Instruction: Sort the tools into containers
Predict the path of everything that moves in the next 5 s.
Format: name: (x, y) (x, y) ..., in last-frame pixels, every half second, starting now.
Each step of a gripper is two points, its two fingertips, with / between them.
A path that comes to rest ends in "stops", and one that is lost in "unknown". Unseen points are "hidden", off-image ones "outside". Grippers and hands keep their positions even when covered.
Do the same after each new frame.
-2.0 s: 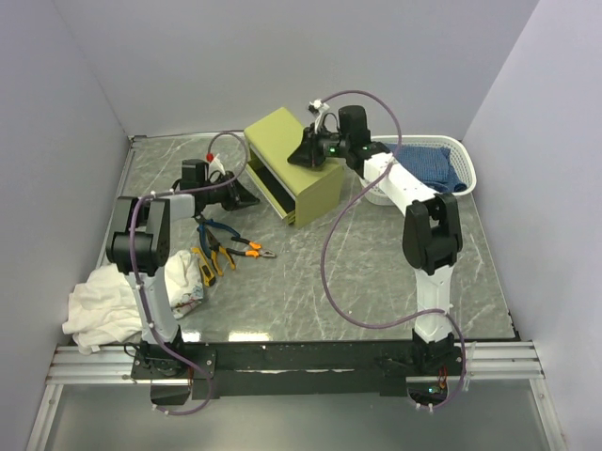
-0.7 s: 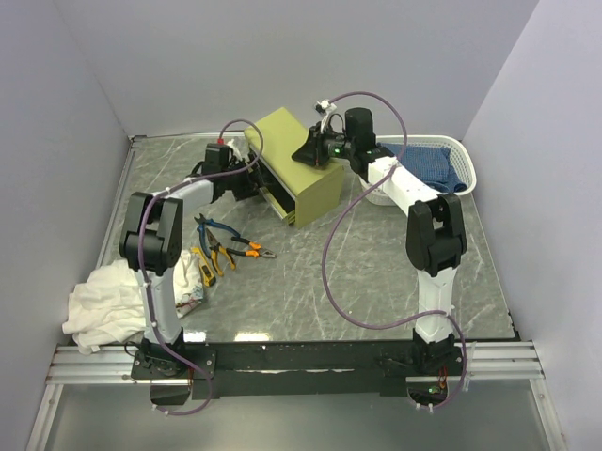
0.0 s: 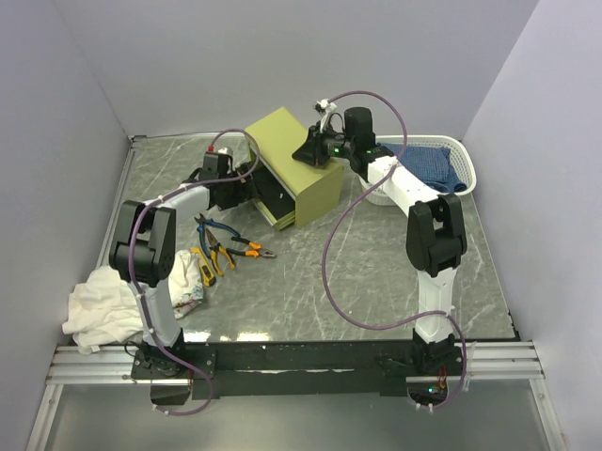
blue-handled cutters: (213, 232) (213, 232) (213, 232) (211, 230) (212, 212) (246, 175) (258, 186) (268, 195) (272, 199) stops
robot's left gripper: (237, 204)/(260, 195) (211, 193)/(238, 188) (185, 237)/(207, 234) (191, 237)/(204, 235) (197, 211)/(198, 211) (243, 177)/(243, 177) (256, 185)/(262, 181) (234, 186)/(252, 179) (212, 214)/(235, 212) (196, 232)/(223, 229) (189, 246)/(216, 239)
robot's right gripper: (294, 156)/(296, 155) (294, 156)/(296, 155) (294, 156)/(296, 155) (295, 157)/(297, 155) (295, 156)/(297, 155) (296, 156)/(299, 154) (299, 156)/(301, 155) (299, 156)/(302, 154) (291, 169)/(293, 167) (267, 199)/(271, 192) (253, 202)/(262, 195)

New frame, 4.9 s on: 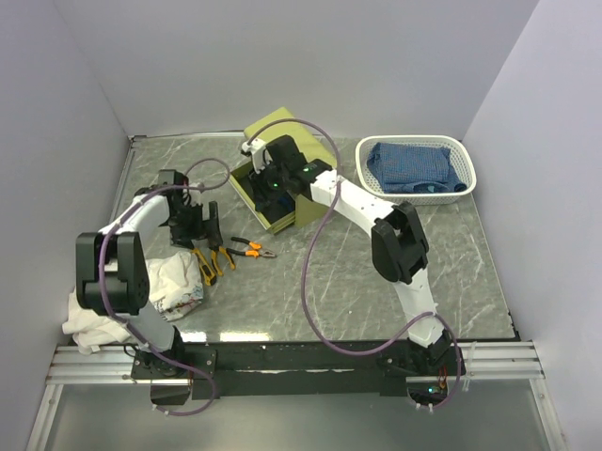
robot's left gripper: (194, 247)/(221, 242) (187, 246)/(214, 238) (189, 244)/(215, 234) (191, 245)/(216, 235) (192, 249)/(217, 239) (192, 250)/(217, 239) (192, 251)/(217, 240) (193, 244)/(216, 232) (204, 238)/(222, 229) (213, 243)/(219, 240) (215, 243)/(221, 242)
robot's right gripper: (254, 200)/(261, 194) (251, 202)/(257, 199) (254, 209)/(262, 205) (256, 208)/(260, 207) (256, 205)/(259, 203) (256, 199)/(270, 191) (246, 196)/(260, 188) (248, 174)/(264, 162) (260, 182)/(276, 167) (265, 177)/(283, 162) (271, 170)/(289, 156)

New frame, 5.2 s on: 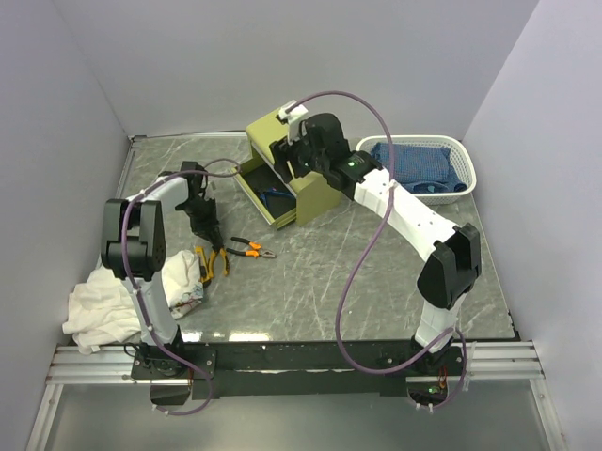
yellow needle-nose pliers: (217, 254) (235, 206) (264, 186) (276, 196) stops
orange and black pliers: (251, 249) (251, 249) (251, 249) (251, 249) (251, 249) (251, 249) (252, 250) (253, 225) (254, 195) (252, 182) (256, 185)
robot's left gripper: (219, 242)/(219, 242) (234, 189)/(235, 189) (260, 170)/(261, 169) (250, 178)/(260, 163) (239, 219)/(248, 234) (249, 243)/(251, 256) (248, 253)/(248, 257) (250, 235)/(250, 235) (252, 187)/(253, 187) (256, 181)/(256, 181) (260, 170)/(260, 170)
robot's right gripper: (275, 167)/(294, 153) (291, 157)/(310, 146) (300, 161)/(320, 151) (302, 164)/(322, 153) (303, 164)/(322, 153) (311, 170)/(330, 158) (314, 171)/(333, 160) (318, 170)/(337, 160) stops

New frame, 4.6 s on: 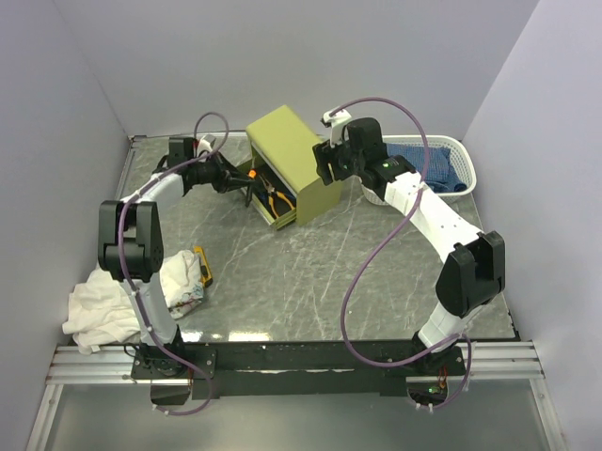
orange and black pliers: (251, 182) (258, 186) (264, 189) stops
yellow utility knife: (203, 266) (203, 266) (203, 266) (203, 266) (203, 266) (204, 266) (209, 258) (215, 248) (220, 244) (238, 215) (258, 183)
robot's left gripper: (254, 181)/(254, 181) (260, 173)/(260, 172) (260, 183)/(262, 158) (220, 185)/(236, 168) (191, 243)/(209, 235) (189, 252)/(205, 247) (209, 243)/(214, 242) (207, 233)/(226, 228) (218, 240)/(220, 240) (239, 204)/(239, 204) (256, 178)/(256, 178)
robot's right gripper: (318, 171)/(338, 160) (320, 176)/(339, 165) (318, 178)/(338, 166) (314, 180)/(333, 167) (313, 183)/(332, 170) (314, 186)/(333, 173) (318, 185)/(337, 173) (319, 184)/(338, 172) stops

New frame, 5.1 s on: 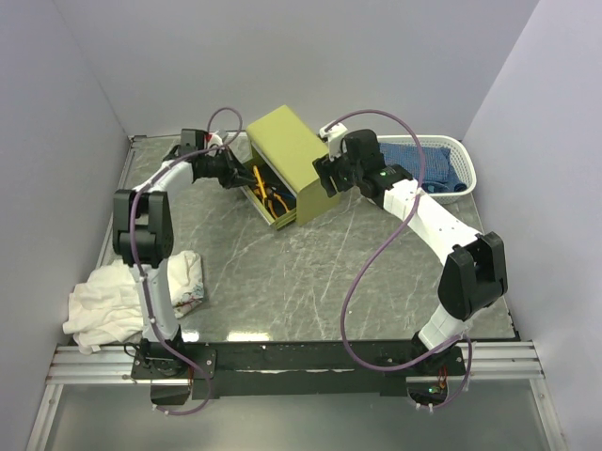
green drawer: (269, 189) (269, 189) (269, 189) (269, 189) (269, 189) (269, 189) (269, 189) (274, 186) (283, 181) (289, 177) (289, 176)
yellow utility knife: (260, 184) (265, 181) (269, 178) (269, 178) (269, 178) (267, 178) (265, 178) (270, 175) hidden hidden hidden
robot's left gripper: (258, 181)/(258, 181) (263, 179)/(269, 167) (238, 168)/(243, 163) (268, 184)/(268, 184) (265, 197)/(265, 197) (259, 168)/(259, 168) (221, 188)/(221, 188) (248, 197)/(248, 197) (277, 186)/(277, 186) (261, 198)/(271, 182) (215, 188)/(237, 179)
robot's right gripper: (323, 183)/(342, 170) (328, 187)/(347, 174) (329, 162)/(350, 150) (328, 168)/(348, 157) (330, 175)/(350, 164) (332, 172)/(352, 161) (345, 135)/(362, 130) (329, 146)/(342, 142) (326, 149)/(335, 147) (329, 148)/(348, 144) (361, 159)/(391, 156)

